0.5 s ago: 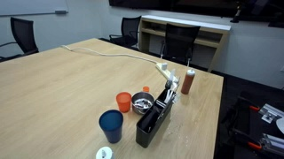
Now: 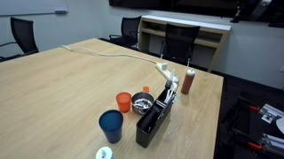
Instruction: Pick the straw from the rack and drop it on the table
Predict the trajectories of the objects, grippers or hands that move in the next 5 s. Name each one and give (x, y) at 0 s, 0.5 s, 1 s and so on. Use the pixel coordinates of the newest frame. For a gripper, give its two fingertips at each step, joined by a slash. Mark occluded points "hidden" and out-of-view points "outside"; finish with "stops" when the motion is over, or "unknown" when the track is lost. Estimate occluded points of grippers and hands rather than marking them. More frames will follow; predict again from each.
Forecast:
gripper: (252, 20)/(256, 17) (247, 53)/(257, 63) (233, 70)/(242, 86) (231, 71)/(240, 87) (207, 93)/(213, 113) (184, 103)/(188, 127) (164, 112)/(167, 137) (153, 104)/(154, 129) (152, 101)/(153, 125) (153, 101)/(153, 121) (153, 106)/(152, 115)

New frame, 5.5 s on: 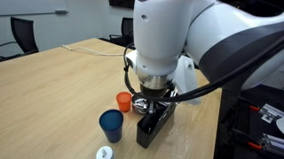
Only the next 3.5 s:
thin translucent straw: (163, 106) (158, 105) (153, 98) (149, 87) (136, 88) (110, 106) (97, 115) (97, 114)
gripper: (151, 106)/(151, 109) (149, 102)/(149, 105) (144, 93)/(143, 95) (138, 81)/(137, 84) (132, 64)/(131, 66) (139, 45)/(137, 46) (154, 48)/(150, 51) (154, 48)/(150, 52)

